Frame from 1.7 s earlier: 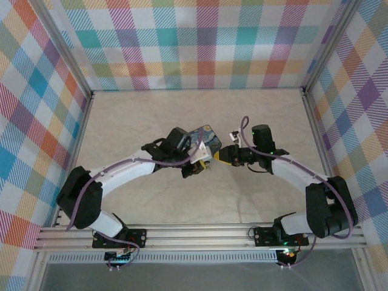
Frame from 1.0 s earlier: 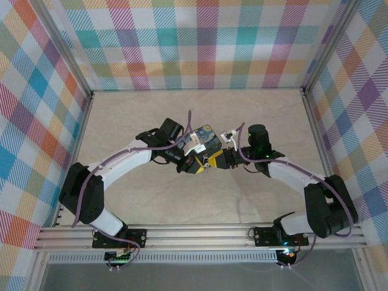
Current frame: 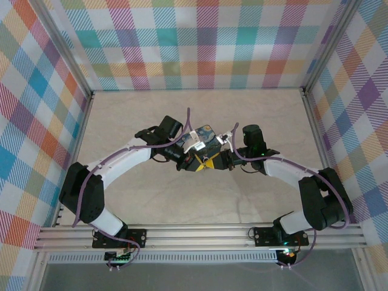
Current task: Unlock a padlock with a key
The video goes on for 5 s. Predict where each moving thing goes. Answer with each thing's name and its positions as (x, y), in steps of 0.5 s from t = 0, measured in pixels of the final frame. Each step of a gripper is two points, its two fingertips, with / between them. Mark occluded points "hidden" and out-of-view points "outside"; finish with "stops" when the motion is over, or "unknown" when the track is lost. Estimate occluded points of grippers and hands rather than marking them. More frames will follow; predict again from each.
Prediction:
small silver keys on a ring: (207, 165) (207, 165) (206, 165) (207, 164) (210, 164) (208, 162) (207, 160) (206, 159) stops
robot's left gripper: (204, 166)/(204, 166) (203, 165)/(203, 165) (199, 157)/(201, 163) (189, 146)/(194, 148) (191, 154)/(197, 154) (203, 155)/(208, 154) (206, 153)/(208, 152) (206, 152)/(207, 152) (208, 151)/(208, 151) (206, 150)/(206, 150) (204, 148)/(207, 148)
robot's right gripper: (206, 163)/(206, 163) (205, 162)/(205, 162) (206, 161)/(206, 161) (208, 161)/(208, 161) (213, 161)/(213, 161) (210, 158)/(210, 158) (208, 157)/(208, 157) stops

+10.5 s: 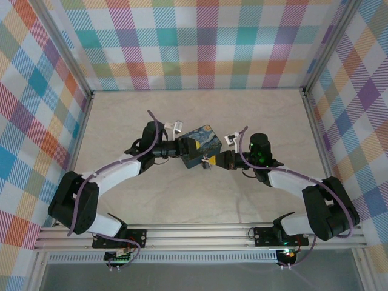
small metal padlock: (206, 163) (206, 163) hidden hidden hidden hidden hidden hidden hidden (204, 149) (203, 147)
small silver keys on a ring: (208, 162) (220, 156) (230, 157) (233, 155) (234, 155) (234, 155) (234, 156) (233, 157) (230, 159) (221, 162) (215, 159)
robot's left gripper: (196, 145)/(201, 144) (200, 161)/(207, 161) (206, 161)/(217, 161) (201, 162)/(212, 162) (204, 162)/(214, 161) (202, 159)/(211, 157) (202, 159)/(209, 157) (203, 160)/(209, 159) (203, 158)/(209, 156) (205, 149)/(210, 146) (206, 145)/(210, 141)
robot's right gripper: (210, 159)/(210, 159) (222, 152)/(222, 152) (233, 153)/(233, 153) (237, 150)/(237, 150) (237, 150)/(237, 150) (236, 151)/(236, 151) (235, 151)/(235, 151) (235, 152)/(235, 152) (235, 159)/(235, 159) (222, 162)/(222, 162) (217, 153)/(217, 153)

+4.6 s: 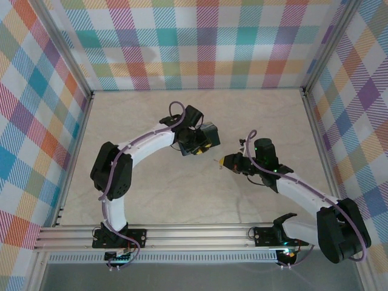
blue painted tin box: (198, 139) (198, 139) (192, 141) (192, 140) (192, 140) (192, 140) (191, 140) (190, 140) stops
small metal padlock: (204, 149) (202, 147) (197, 146) (197, 145) (196, 145) (196, 145) (196, 145) (195, 145) stops
small silver keys on a ring: (219, 163) (215, 158) (212, 154) (209, 154) (207, 154) (206, 153) (206, 152) (205, 151) (204, 151) stops
robot's left gripper: (205, 148)/(210, 145) (205, 146)/(210, 142) (201, 146)/(204, 141) (200, 144)/(204, 140) (200, 145)/(203, 140) (200, 145)/(203, 140) stops
robot's right gripper: (221, 160)/(221, 160) (216, 152)/(216, 152) (213, 149)/(213, 149) (210, 151)/(210, 151) (208, 150)/(208, 150) (207, 148)/(207, 148) (208, 148)/(208, 148) (207, 147)/(207, 147) (206, 148)/(206, 148) (205, 147)/(205, 147) (203, 146)/(203, 146)

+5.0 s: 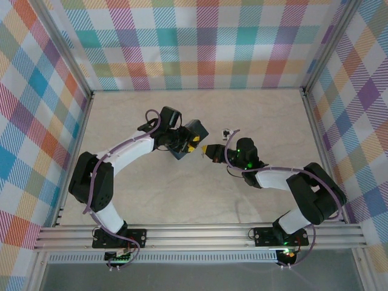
robot's right gripper: (203, 146)/(203, 146) (202, 145)/(202, 145) (196, 143)/(197, 143) (209, 153)/(213, 150) (208, 153)/(211, 148) (200, 154)/(203, 148) (200, 155)/(202, 150) (199, 154)/(201, 148) (198, 151)/(200, 145) (200, 148)/(201, 145) (205, 145)/(206, 144)

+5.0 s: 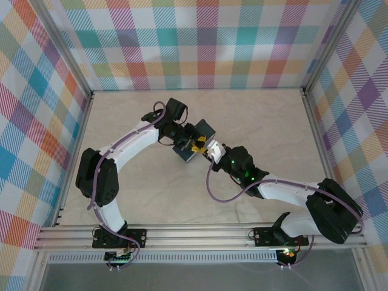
blue painted tin box: (194, 141) (190, 143) (185, 146) (187, 145) (186, 146) (189, 149) (189, 153) (191, 155) (195, 155) stops
small metal padlock: (198, 144) (195, 146) (195, 152) (196, 150) (195, 150) (197, 150) (196, 151) (194, 152) hidden hidden (203, 153)
small silver keys on a ring: (203, 150) (200, 152) (200, 158) (201, 156) (199, 156) (202, 156) (204, 156) hidden hidden hidden (209, 163)
robot's left gripper: (201, 145)/(205, 140) (198, 148)/(202, 144) (198, 153)/(203, 149) (201, 151)/(205, 147) (196, 151)/(202, 146) (177, 143)/(185, 139) (173, 145)/(180, 144) (180, 149)/(185, 148) (182, 150)/(187, 148) stops
robot's right gripper: (205, 145)/(206, 144) (215, 152)/(223, 147) (203, 157)/(211, 155) (198, 151)/(204, 150) (198, 151)/(200, 151) (202, 156)/(204, 155) (203, 155)/(205, 154) (204, 149)/(205, 147) (205, 149)/(207, 144) (203, 158)/(206, 147) (207, 159)/(213, 147)

